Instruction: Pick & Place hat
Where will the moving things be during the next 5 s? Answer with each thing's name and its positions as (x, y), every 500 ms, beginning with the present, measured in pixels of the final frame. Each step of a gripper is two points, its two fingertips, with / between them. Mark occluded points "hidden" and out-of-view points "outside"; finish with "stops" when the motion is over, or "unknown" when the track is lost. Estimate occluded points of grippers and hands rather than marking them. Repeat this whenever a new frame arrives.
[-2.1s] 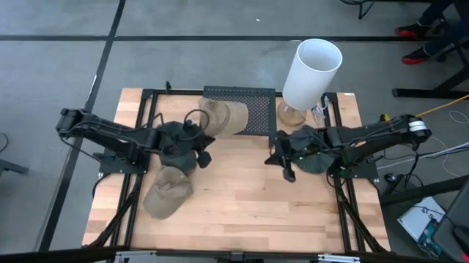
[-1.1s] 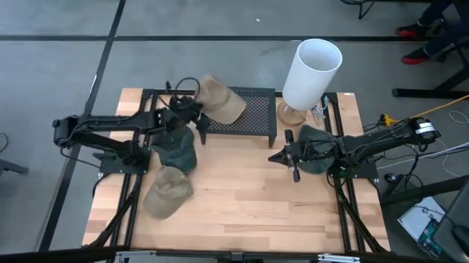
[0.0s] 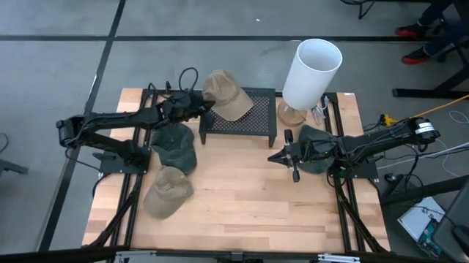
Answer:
tan baseball cap: (226, 96) (226, 96) (226, 96) (226, 96) (226, 91) (225, 90) (224, 88) stops
black perforated metal stand: (239, 113) (239, 113) (239, 113) (239, 113) (240, 107) (239, 105) stops
robot's left gripper: (216, 102)/(216, 102) (212, 125)/(212, 125) (227, 126)/(227, 126) (213, 130)/(213, 130) (206, 131)/(206, 131) stops
robot's right gripper: (268, 160)/(268, 159) (268, 160)/(268, 159) (259, 129)/(259, 128) (251, 124)/(252, 117) (248, 110)/(248, 104) (247, 106)/(247, 101) (248, 105)/(248, 100) (250, 104)/(250, 99) (246, 114)/(247, 108) (252, 105)/(253, 99) (248, 99)/(250, 93)

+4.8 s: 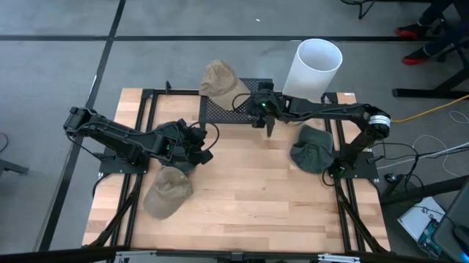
robot's left gripper: (207, 132)/(207, 132) (207, 132)/(207, 132) (207, 132)/(207, 132) (207, 132)/(207, 132) (207, 132)/(207, 132) (212, 106)/(212, 106) (231, 113)/(231, 113) (206, 68)/(206, 68) (210, 65)/(215, 69) (208, 64)/(215, 70) (210, 69)/(217, 75)
robot's right gripper: (251, 104)/(252, 98) (247, 101)/(248, 95) (243, 97)/(244, 91) (243, 93)/(243, 93) (245, 99)/(245, 99) (254, 99)/(254, 99) (257, 100)/(257, 100) (258, 94)/(258, 94) (256, 99)/(256, 98) stops

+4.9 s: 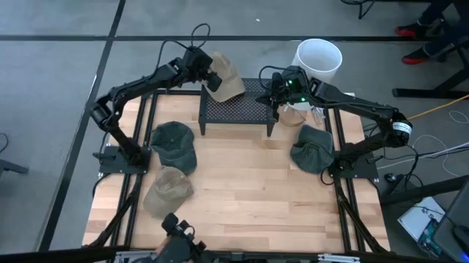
tan baseball cap: (221, 77) (222, 80) (223, 85) (224, 91) stops
robot's left gripper: (210, 68)/(217, 74) (216, 75)/(217, 76) (221, 71)/(221, 71) (226, 88)/(226, 88) (221, 91)/(221, 91) (219, 85)/(220, 87) (221, 78)/(225, 83) (238, 96)/(238, 98) (248, 104)/(248, 104) (256, 102)/(256, 102) (248, 101)/(248, 101)
robot's right gripper: (257, 100)/(257, 100) (257, 101)/(257, 100) (257, 101)/(257, 101) (259, 103)/(259, 103) (259, 103)/(259, 103) (258, 103)/(258, 102) (260, 107)/(260, 106) (270, 115)/(270, 115) (277, 128)/(277, 128) (277, 141)/(277, 141) (269, 150)/(269, 150)

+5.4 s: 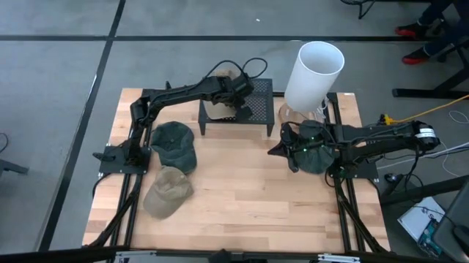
robot's left gripper: (241, 102)/(241, 102) (237, 104)/(237, 104) (240, 107)/(240, 107) (233, 137)/(233, 137) (229, 163)/(229, 163) stops
robot's right gripper: (268, 153)/(268, 153) (268, 154)/(268, 154) (268, 154)/(268, 154) (270, 160)/(270, 160) (269, 160)/(269, 160) (264, 159)/(264, 159) (263, 159)/(263, 159) (262, 159)/(262, 159) (261, 158)/(260, 157) stops

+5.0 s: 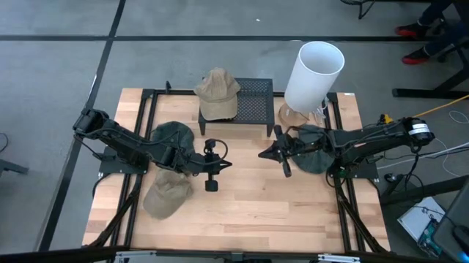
robot's left gripper: (232, 164)/(232, 165) (232, 164)/(232, 165) (232, 164)/(232, 165) (232, 164)/(232, 165) (232, 164)/(232, 165) (232, 164)/(232, 165) (228, 170)/(228, 170) (228, 174)/(228, 174) (228, 174)/(228, 174) (235, 175)/(235, 175) (238, 170)/(238, 170)

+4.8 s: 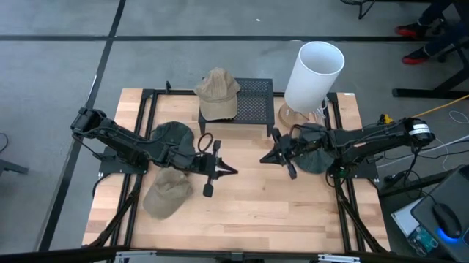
dark green baseball cap: (312, 150) (312, 150) (312, 150) (312, 150) (312, 150) (312, 150) (312, 150) (310, 149) (309, 149) (282, 175) (265, 195)
robot's left gripper: (238, 173)/(238, 173) (236, 169)/(236, 169) (234, 161)/(234, 161) (233, 150)/(234, 150) (234, 150)/(234, 150) (234, 157)/(234, 157) (234, 159)/(234, 159) (232, 160)/(232, 160) (231, 163)/(231, 163) stops
robot's right gripper: (260, 162)/(260, 161) (266, 177)/(266, 176) (278, 188)/(278, 187) (305, 182)/(305, 182) (303, 180)/(306, 176) (307, 176)/(309, 167) (306, 172)/(308, 164) (307, 167)/(309, 162) (305, 168)/(305, 168) (276, 190)/(276, 190) (263, 205)/(263, 205)

